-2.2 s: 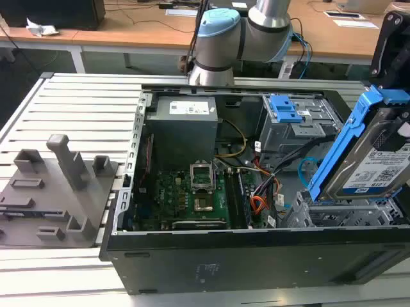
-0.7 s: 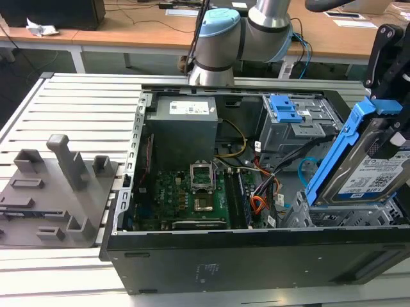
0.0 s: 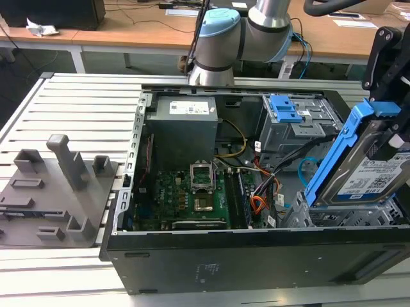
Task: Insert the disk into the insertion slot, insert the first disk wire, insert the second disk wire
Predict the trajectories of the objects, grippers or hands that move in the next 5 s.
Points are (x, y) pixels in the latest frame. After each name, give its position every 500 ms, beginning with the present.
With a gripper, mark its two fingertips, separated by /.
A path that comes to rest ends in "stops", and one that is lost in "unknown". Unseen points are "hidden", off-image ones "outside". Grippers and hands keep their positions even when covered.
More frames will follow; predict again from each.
hard disk in blue caddy: (372, 157) (371, 158) (370, 159) (370, 161) (369, 162) (368, 162) (367, 162) (364, 158) (362, 154) stops
gripper: (363, 135)/(375, 153) (361, 137)/(374, 155) (361, 138)/(373, 156) (360, 139)/(372, 157) (359, 140)/(371, 158) (358, 142)/(370, 160) (357, 144)/(368, 162) (358, 145)/(370, 162) (352, 134)/(362, 151) (349, 132)/(359, 148) (348, 134)/(358, 150)

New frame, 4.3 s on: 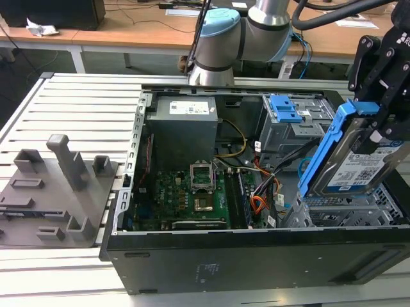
hard disk in blue caddy: (360, 152) (359, 153) (359, 154) (358, 155) (357, 157) (360, 157) (362, 158) (364, 159) (364, 162) (364, 165) (360, 170)
gripper: (349, 132)/(359, 148) (348, 133)/(358, 149) (347, 134)/(357, 150) (347, 136)/(356, 151) (346, 137)/(355, 153) (345, 138)/(355, 154) (347, 139)/(357, 154) (358, 139)/(368, 154) (357, 142)/(368, 157) (355, 145)/(365, 161) (352, 149)/(362, 164)

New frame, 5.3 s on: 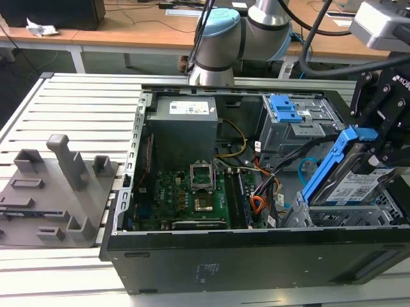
hard disk in blue caddy: (358, 172) (356, 174) (354, 177) (349, 185) (328, 215) (324, 221) stops
gripper: (350, 152)/(360, 167) (347, 156)/(356, 171) (346, 158)/(355, 173) (345, 159)/(354, 175) (345, 159)/(354, 175) (344, 158)/(355, 176) (349, 167)/(349, 167) (349, 167)/(349, 168) (352, 168)/(352, 168) (348, 173)/(348, 173) (346, 175)/(346, 176)

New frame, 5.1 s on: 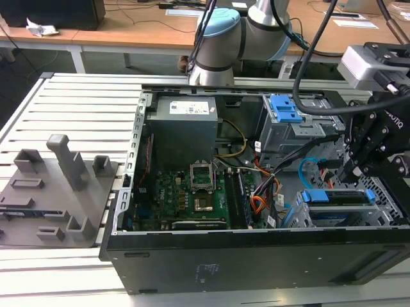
gripper: (345, 177)/(345, 177) (344, 180)/(344, 180) (344, 181)/(344, 182) (344, 182)/(344, 182) (344, 182)/(344, 183) (343, 182)/(344, 183) (341, 177)/(347, 188) (344, 174)/(352, 189) (345, 168)/(353, 182) (340, 155)/(348, 168) (336, 147)/(343, 159)

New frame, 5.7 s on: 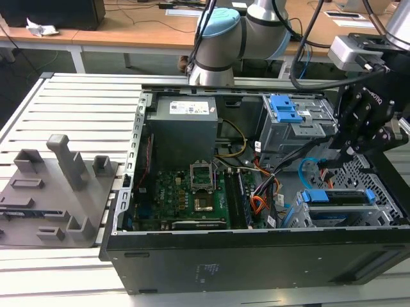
red-orange disk wire with black connector: (329, 171) (329, 171) (329, 171) (328, 170) (328, 170) (331, 171) (333, 172) (335, 174) (336, 176) (337, 178) (338, 180)
gripper: (334, 147)/(341, 158) (330, 150)/(336, 162) (329, 153)/(336, 164) (329, 153)/(336, 165) (332, 158)/(333, 161) (332, 158)/(334, 161) (337, 160)/(339, 163) (339, 164)/(341, 167) (341, 166)/(342, 169) (342, 169)/(344, 172) (344, 172)/(345, 175)

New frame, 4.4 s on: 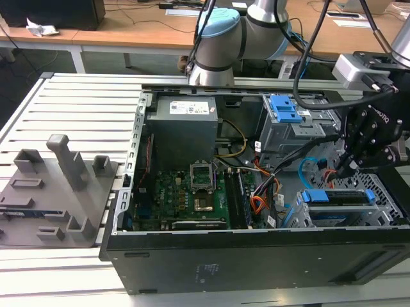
red-orange disk wire with black connector: (336, 177) (338, 179) (338, 181) (339, 181) (340, 182) (341, 184) (343, 186) (344, 187) stops
gripper: (342, 168)/(343, 171) (343, 171)/(345, 174) (345, 173)/(346, 177) (346, 176)/(348, 179) (346, 176)/(347, 180) (348, 181)/(349, 184) (350, 182)/(352, 186) (350, 184)/(352, 188) stops

